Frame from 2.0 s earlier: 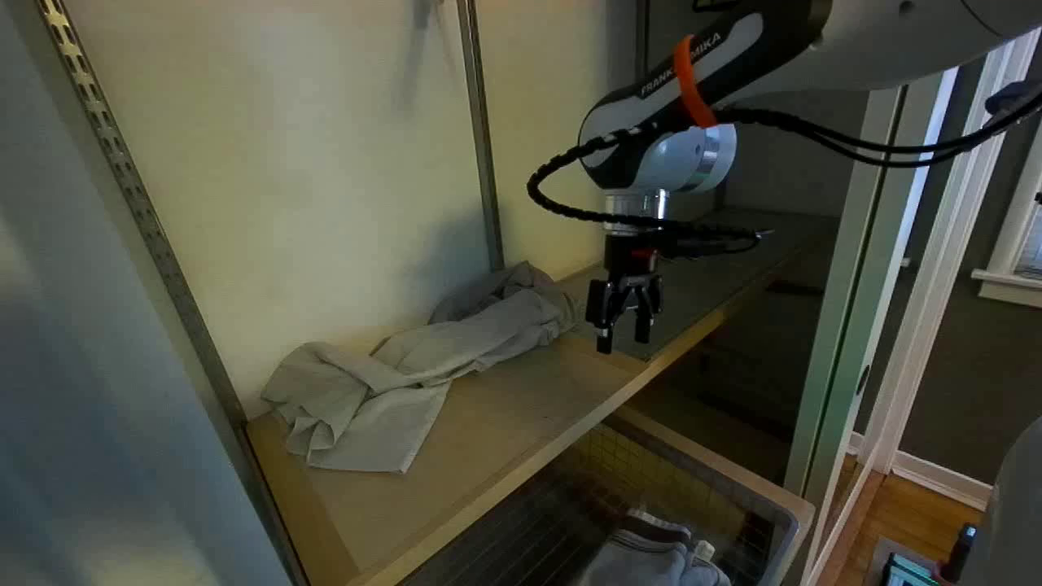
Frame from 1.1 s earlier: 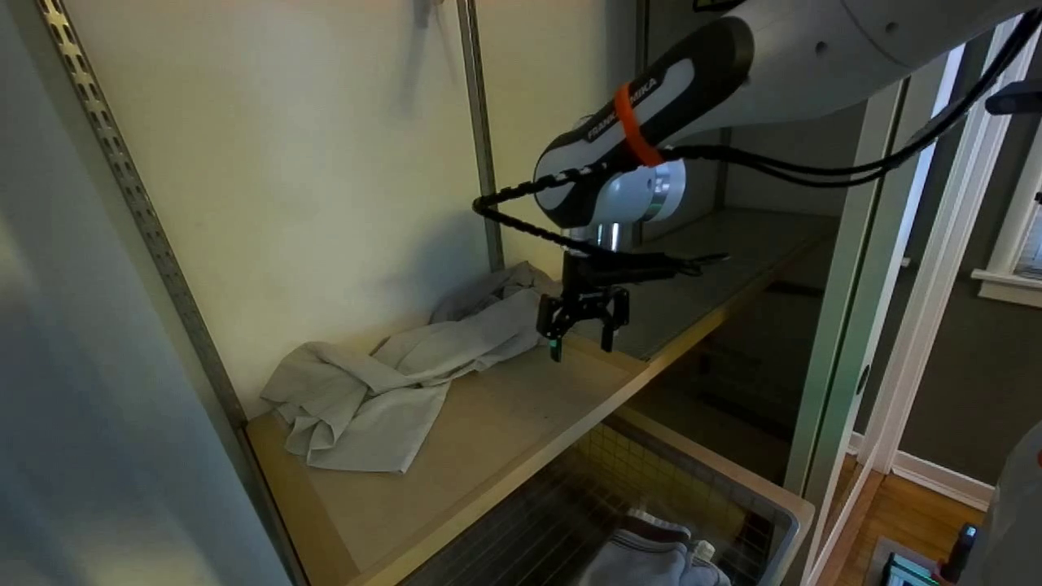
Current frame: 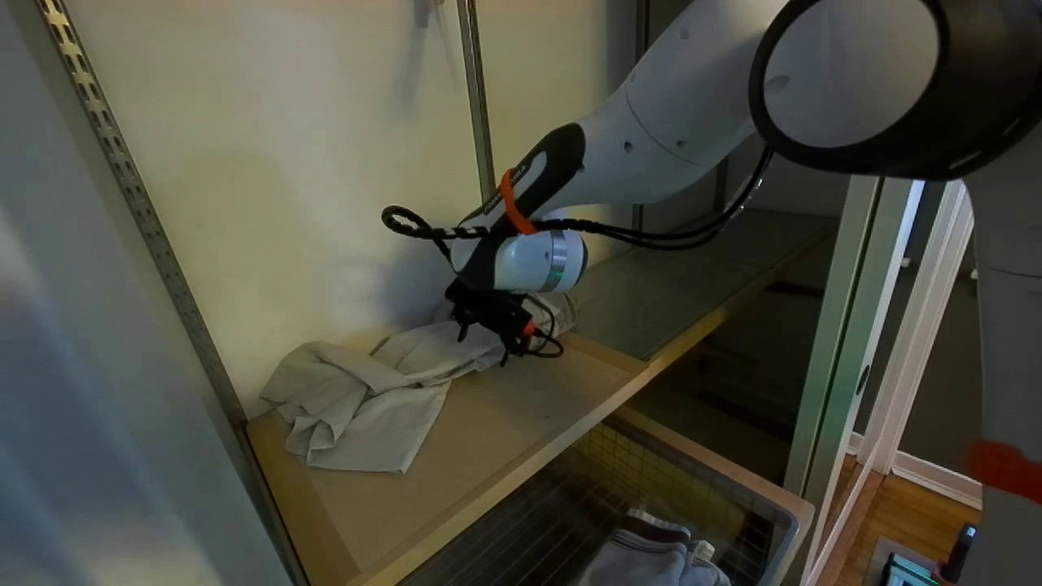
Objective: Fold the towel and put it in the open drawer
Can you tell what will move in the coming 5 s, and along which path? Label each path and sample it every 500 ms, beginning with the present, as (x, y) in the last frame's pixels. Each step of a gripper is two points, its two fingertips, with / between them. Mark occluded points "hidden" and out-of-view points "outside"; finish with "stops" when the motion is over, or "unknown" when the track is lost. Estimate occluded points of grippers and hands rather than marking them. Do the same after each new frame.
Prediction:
light grey towel: (407, 376) (407, 376) (407, 376) (421, 384) (443, 387) (459, 340) (458, 295) (465, 334) (467, 358) (467, 370) (480, 374)
gripper: (505, 363)/(465, 342) (467, 375)/(437, 345) (453, 378)/(441, 365) (470, 371)/(469, 370) (487, 331)/(485, 330) (455, 208)/(453, 207) (439, 161)/(438, 159) (444, 260)/(443, 259) (449, 319)/(448, 319) (446, 361)/(445, 361) (473, 372)/(454, 370)

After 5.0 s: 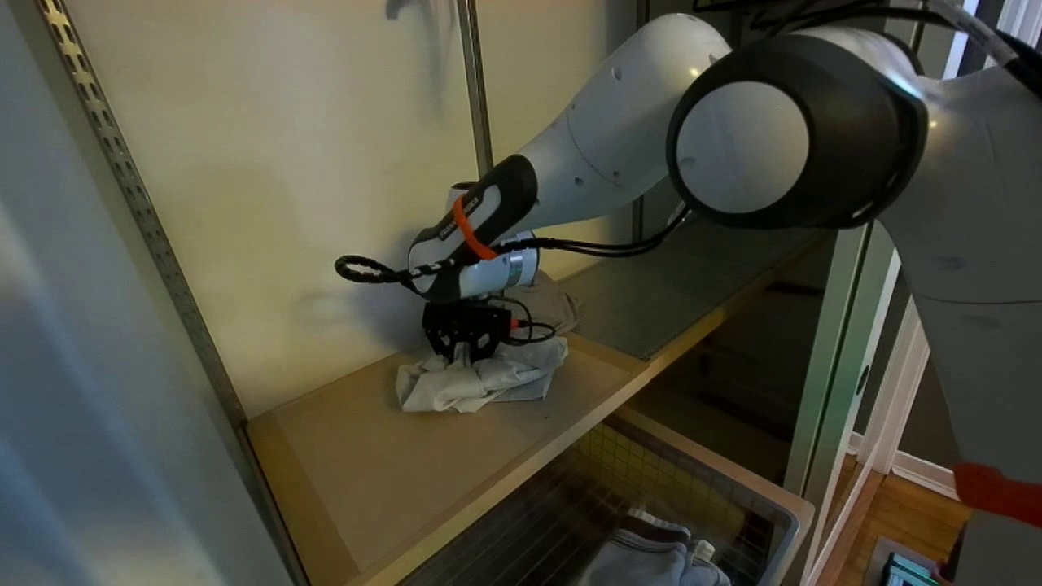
light grey towel: (480, 374) (483, 368) (484, 369) (475, 374) (456, 377) (442, 378) (436, 378) (455, 386) (498, 406) (546, 431) (576, 457)
gripper: (473, 372)/(454, 370) (513, 327)/(469, 330) (534, 335)/(487, 348) (517, 377)/(471, 381) (491, 384)/(445, 374) (465, 388)/(420, 373) (454, 394)/(431, 387) (468, 392)/(463, 391) (519, 372)/(513, 372) (577, 349)/(571, 348) (579, 364)/(573, 364)

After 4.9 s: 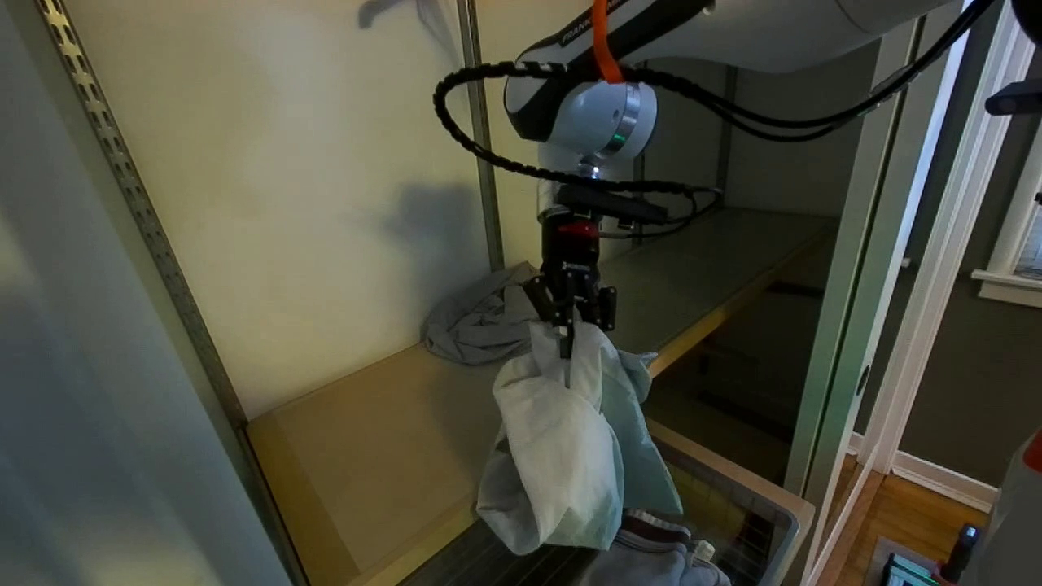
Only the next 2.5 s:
light grey towel: (573, 451) (598, 497) (635, 550) stops
gripper: (578, 358)/(572, 358) (599, 399)/(593, 400) (636, 413)/(613, 419) (647, 378)/(601, 396) (606, 307)/(565, 326) (571, 287)/(531, 303)

